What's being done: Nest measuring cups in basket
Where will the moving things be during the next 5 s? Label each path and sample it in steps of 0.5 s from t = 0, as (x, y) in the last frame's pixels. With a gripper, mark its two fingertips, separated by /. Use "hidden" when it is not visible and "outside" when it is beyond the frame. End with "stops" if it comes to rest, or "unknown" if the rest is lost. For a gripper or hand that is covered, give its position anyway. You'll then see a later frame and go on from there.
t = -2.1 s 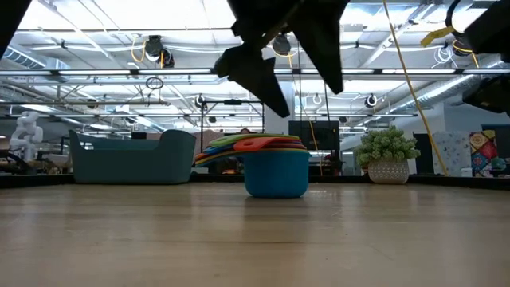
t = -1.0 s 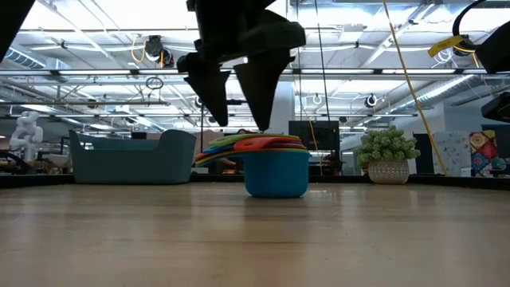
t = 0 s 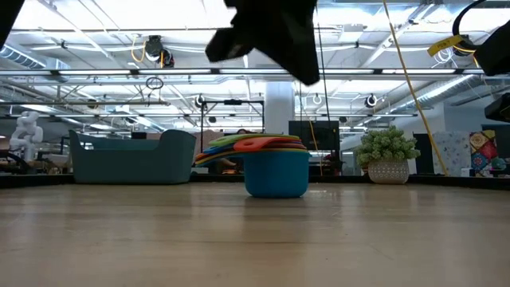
robot's left gripper: (312, 81)/(314, 80) (288, 129)/(289, 129) (262, 144)/(262, 144) (259, 120)/(259, 120) (224, 92)/(227, 90) (232, 99)/(249, 89) (207, 127)/(227, 130) (220, 135)/(249, 136) (221, 151)/(249, 158) (218, 162)/(242, 175) (214, 167)/(239, 177)

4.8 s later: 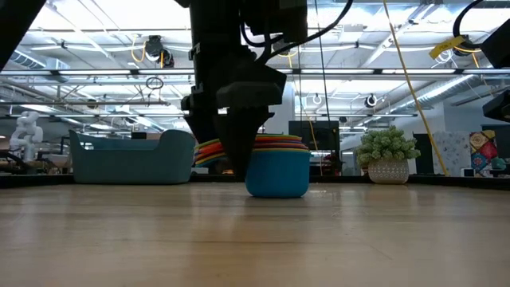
stack of colorful measuring cups: (269, 163) (269, 163) (269, 163) (269, 163) (268, 163) (268, 158) (268, 151) (259, 121) (226, 70) (189, 57) (168, 73)
small red-orange measuring cup: (256, 146) (256, 146) (256, 146) (256, 146) (255, 145) (256, 141) (257, 134) (249, 105) (219, 57) (183, 46) (162, 64)
robot's left gripper: (217, 165)/(240, 177) (216, 169)/(234, 176) (218, 172)/(227, 175) (214, 171)/(232, 176) (213, 175)/(225, 175) (214, 175)/(224, 175) (215, 175)/(223, 175) (223, 118)/(228, 117) (190, 70)/(193, 69) (148, 75)/(150, 74) (140, 84)/(140, 82)

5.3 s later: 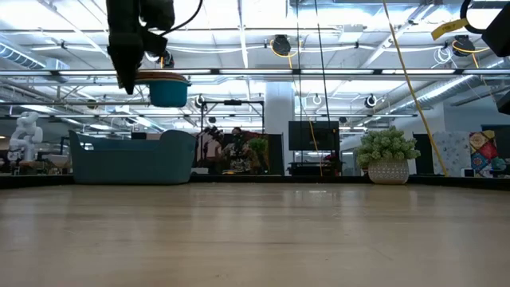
stack of colorful measuring cups: (161, 88) (152, 105) (143, 123) (141, 137) (147, 141) hidden hidden hidden hidden hidden hidden
small red-orange measuring cup: (155, 79) (147, 97) (138, 116) (137, 130) (143, 134) hidden hidden hidden hidden hidden hidden
robot's left gripper: (132, 95)/(131, 94) (122, 107)/(121, 105) (115, 133)/(114, 132) (117, 146)/(116, 146) (130, 148)/(129, 148) (125, 158)/(125, 158) (123, 166)/(124, 166) (121, 169)/(121, 170) (117, 169)/(118, 170) stops

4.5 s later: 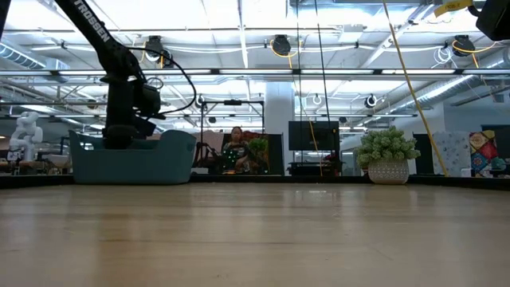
robot's left gripper: (116, 169)/(118, 170) (115, 169)/(117, 170) (118, 159)/(120, 161) (121, 134)/(125, 136) (146, 63)/(150, 59) outside outside outside (163, 2)/(163, 2) (159, 48)/(159, 47) (151, 76)/(151, 75)
robot's right gripper: outside outside outside outside outside outside/(467, 75) outside outside (368, 20)/(368, 20) (369, 43)/(369, 43) (368, 74)/(368, 74)

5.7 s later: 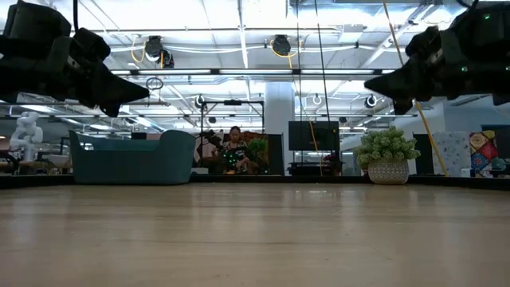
robot's left gripper: (150, 93)/(150, 93) (150, 95)/(150, 95) (153, 64)/(153, 63) (155, 60)/(155, 59) (157, 82)/(157, 81) (148, 54)/(148, 53) (145, 47)/(143, 45) (140, 70)/(140, 70) (140, 98)/(140, 97) (136, 115)/(135, 115) (137, 116)/(134, 115)
robot's right gripper: (368, 86)/(368, 86) (366, 80)/(366, 80) (374, 35)/(374, 35) (385, 9)/(385, 9) (366, 23)/(366, 23) (385, 16)/(385, 16) (395, 33)/(395, 33) (397, 44)/(397, 44) (392, 71)/(392, 71) (393, 85)/(393, 85) (393, 85)/(393, 85)

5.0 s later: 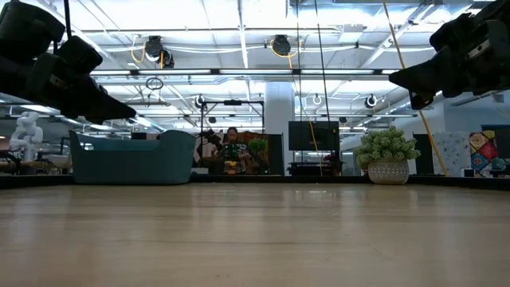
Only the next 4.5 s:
robot's left gripper: (137, 116)/(134, 115) (135, 89)/(133, 86) (128, 55)/(125, 51) stops
robot's right gripper: (393, 85)/(393, 85) (396, 71)/(396, 71) (396, 60)/(396, 60) stops

